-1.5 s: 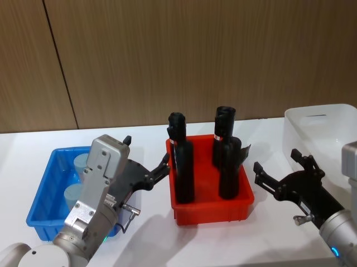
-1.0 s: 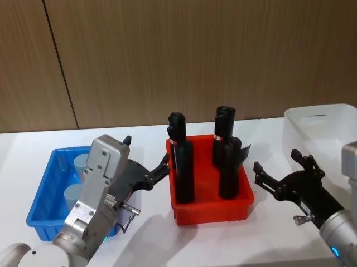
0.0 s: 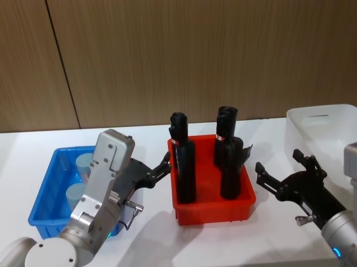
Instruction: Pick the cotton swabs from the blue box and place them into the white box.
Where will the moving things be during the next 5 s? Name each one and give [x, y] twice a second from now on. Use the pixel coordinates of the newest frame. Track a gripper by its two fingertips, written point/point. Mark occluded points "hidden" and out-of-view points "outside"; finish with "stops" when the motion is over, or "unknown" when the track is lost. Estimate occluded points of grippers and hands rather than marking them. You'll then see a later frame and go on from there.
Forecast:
cotton swab jar with blue lid: [78, 201] hidden hidden [78, 201] [78, 201] [78, 201] [78, 201] [79, 200] [80, 199] [86, 179] [106, 154]
robot's left gripper: [128, 142]/[164, 158] [116, 148]/[152, 160] [90, 157]/[126, 163] [69, 172]/[105, 176] [60, 182]/[95, 185] [59, 186]/[93, 189] [61, 188]/[94, 192] [68, 189]/[98, 194] [70, 192]/[92, 195] [71, 169]/[94, 174] [93, 139]/[116, 147]

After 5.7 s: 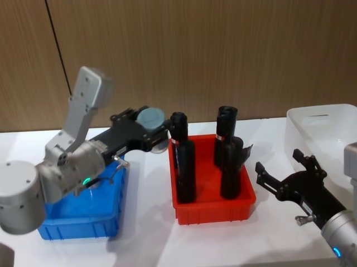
cotton swab jar with blue lid: [153, 130] [186, 128] [209, 126] [217, 125] [219, 125] [221, 125] [221, 125] [221, 125] [221, 125] [220, 124] [219, 121]
robot's left gripper: [144, 113]/[164, 126] [181, 108]/[199, 121] [207, 107]/[223, 120] [215, 106]/[230, 119] [217, 106]/[232, 118] [218, 105]/[232, 118] [218, 105]/[233, 118] [218, 105]/[233, 118] [218, 105]/[233, 118] [218, 105]/[233, 118] [214, 103]/[236, 121]
robot's right gripper: [256, 164]/[292, 151] [256, 164]/[292, 151] [256, 164]/[292, 151] [252, 166]/[286, 150] [241, 163]/[273, 146] [234, 151]/[265, 135] [223, 144]/[253, 129] [211, 143]/[240, 127] [204, 141]/[231, 125] [206, 136]/[224, 126] [207, 131]/[225, 122]

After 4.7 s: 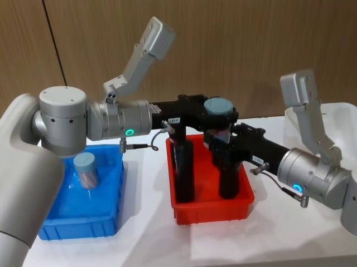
cotton swab jar with blue lid: [220, 123] [219, 120] [229, 121] [265, 120] [309, 118] [335, 136] [345, 167] [351, 181] [351, 181] [351, 181] hidden
robot's left gripper: [217, 104]/[234, 119] [214, 103]/[236, 122] [214, 102]/[236, 122] [214, 102]/[236, 122] [214, 102]/[236, 122] [214, 102]/[236, 122] [214, 102]/[236, 122] [214, 102]/[236, 122] [214, 102]/[236, 122] [202, 109]/[226, 129] [183, 118]/[210, 138]
robot's right gripper: [206, 133]/[224, 124] [207, 130]/[225, 121] [216, 131]/[235, 122] [252, 129]/[271, 123] [296, 123]/[317, 118] [333, 127]/[355, 124] [339, 132]/outside [339, 131]/outside [340, 130]/outside [320, 137]/[355, 131] [292, 148]/[327, 139]

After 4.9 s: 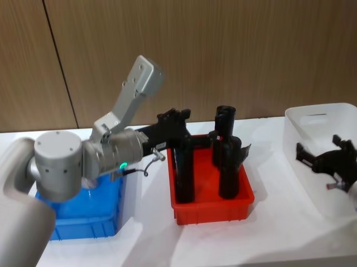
robot's left gripper: [187, 116]/[213, 137] [170, 124]/[199, 144] [152, 132]/[183, 151] [135, 139]/[170, 157] [129, 142]/[165, 158] stops
robot's right gripper: [297, 145]/[332, 137] [269, 158]/[304, 147] [256, 164]/[292, 151] [256, 164]/[292, 151] [256, 165]/[292, 151] [253, 162]/[286, 149] [248, 157]/[278, 145] [238, 151]/[265, 140] [229, 145]/[255, 134] [225, 143]/[251, 132] [218, 144]/[244, 133]

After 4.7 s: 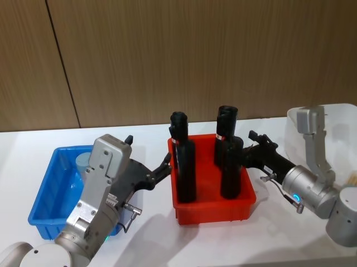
black garbage bag roll: [230, 167] [230, 167] [229, 167] [229, 164] [237, 140] [269, 113] [317, 105] [340, 125] [337, 159] [333, 163] [331, 162]
robot's right gripper: [223, 143]/[249, 132] [216, 145]/[242, 134] [216, 145]/[234, 137] [217, 141]/[231, 135] [224, 117]/[239, 110] [257, 88]/[275, 80] [308, 75]/[329, 68] [337, 85]/outside [339, 92]/outside [341, 92]/outside [342, 92]/outside

